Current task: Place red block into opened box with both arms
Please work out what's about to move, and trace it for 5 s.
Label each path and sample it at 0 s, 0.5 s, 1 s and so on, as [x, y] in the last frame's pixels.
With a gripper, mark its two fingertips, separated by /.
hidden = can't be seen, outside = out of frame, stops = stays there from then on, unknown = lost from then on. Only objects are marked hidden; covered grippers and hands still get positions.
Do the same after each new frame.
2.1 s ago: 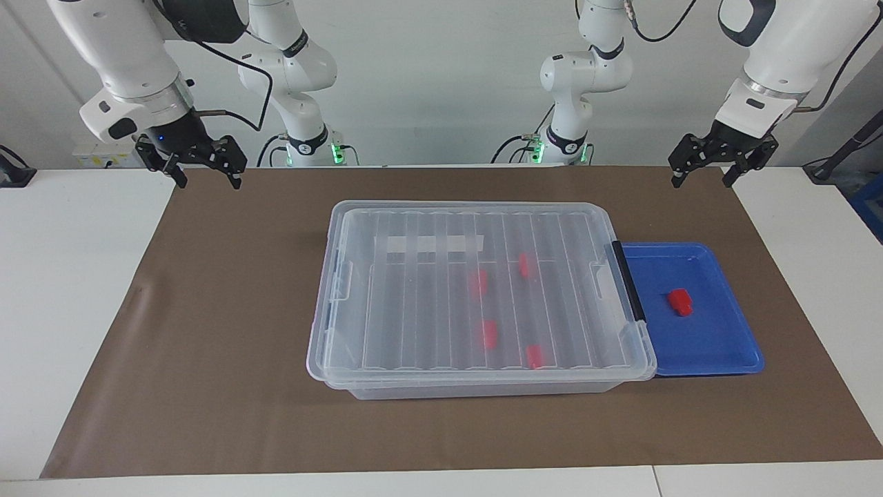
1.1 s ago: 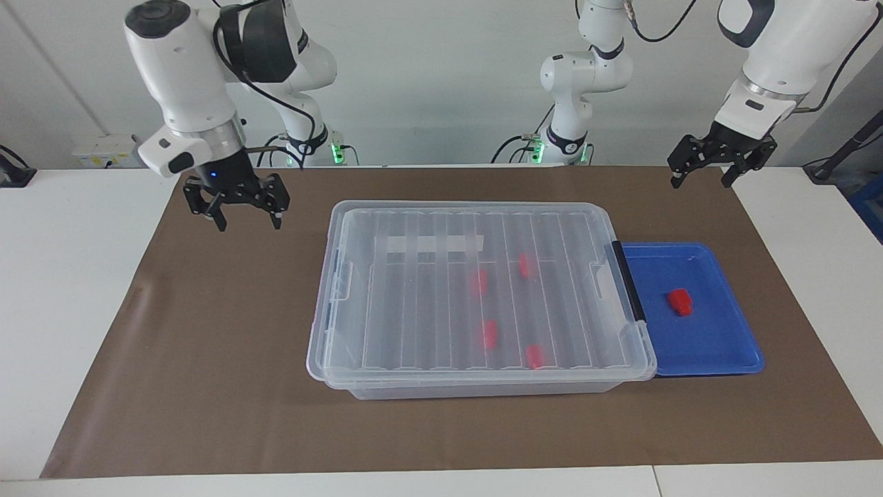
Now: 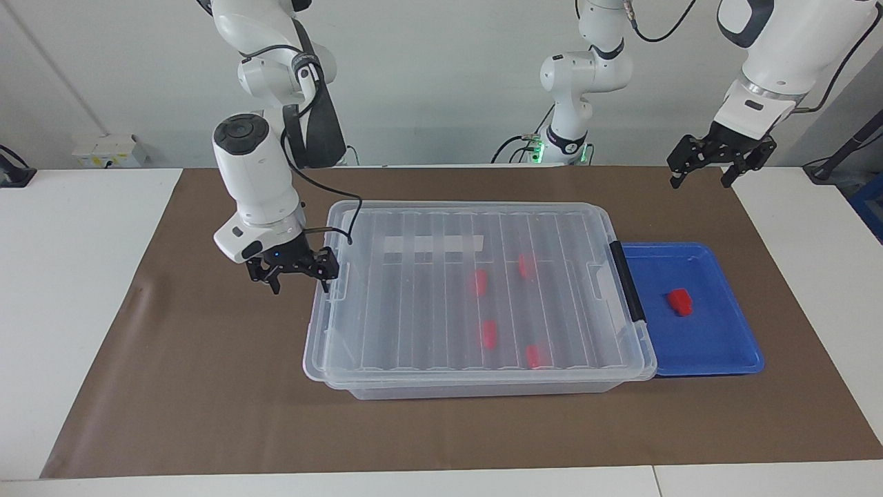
clear plastic lid: [473, 290] [439, 290] [409, 290] [388, 289] [370, 289] [362, 289] stops
red block: [680, 301] [680, 301] [680, 301] [680, 301] [680, 301] [680, 301] [680, 301] [689, 297] [685, 277] [628, 271] [579, 290]
robot's left gripper: [677, 184]/[725, 183] [677, 184]/[725, 183] [678, 190]/[725, 188] [673, 241]/[713, 238] [669, 276]/[706, 272] [663, 294]/[698, 289] [667, 298]/[691, 294] [681, 294]/[694, 293] [671, 268]/[685, 264] [617, 265]/[629, 259] [566, 286]/[579, 281]
robot's right gripper: [278, 290]/[324, 290] [246, 294]/[293, 295] [216, 294]/[263, 298] [191, 292]/[238, 297] [178, 290]/[225, 295] [169, 287]/[217, 292] [184, 259]/[232, 266] [173, 172]/[221, 180] [175, 174]/[224, 180] stops

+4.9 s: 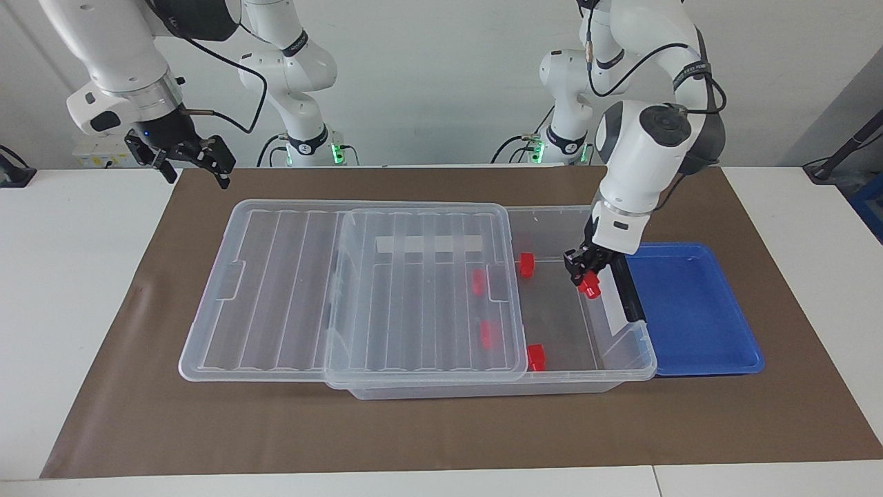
red block: [589, 284] [556, 304] [556, 318] stops
robot's left gripper: [576, 282]/[589, 277] [547, 300]/[559, 296] [546, 316]/[558, 312] [545, 319]/[563, 313] [540, 315]/[571, 302] [561, 275]/[596, 260] [596, 236]/[636, 221] [651, 199]/[695, 187] [670, 193]/[717, 185] stops
robot's right gripper: [175, 179]/[224, 185] [171, 179]/[220, 185] [168, 179]/[217, 185] [168, 179]/[217, 185] [169, 182]/[219, 185] [170, 183]/[220, 186] [171, 183]/[221, 186] [173, 188]/[215, 190] [164, 221]/[165, 221] [166, 277]/[166, 277] [191, 311]/[192, 311]

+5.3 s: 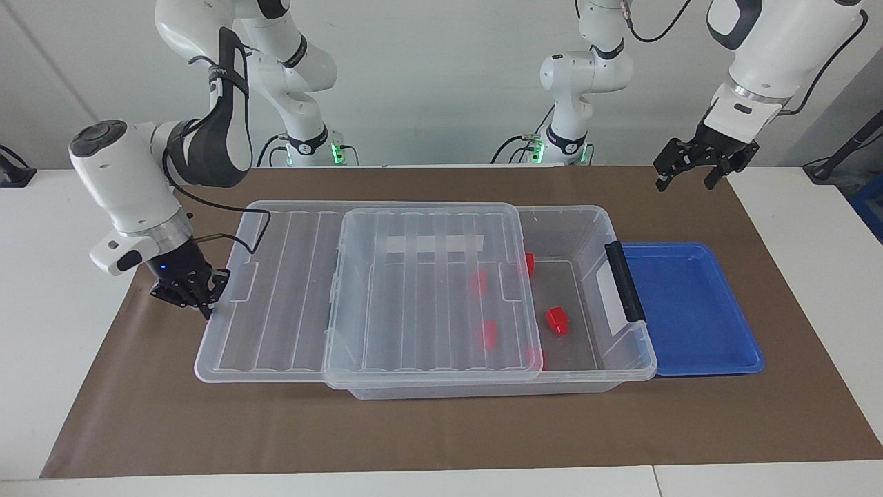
clear plastic lid: [375, 289] [416, 289] [452, 289] [470, 289] [476, 290] stops
robot's right gripper: [211, 315]/[212, 315] [255, 314]/[256, 314] [293, 310]/[293, 310] [309, 307]/[310, 307] [316, 306]/[316, 306] [316, 306]/[317, 306] [298, 308]/[317, 305] [210, 278]/[260, 274] [176, 194]/[226, 196] [182, 182]/[232, 184] [178, 176]/[228, 179]

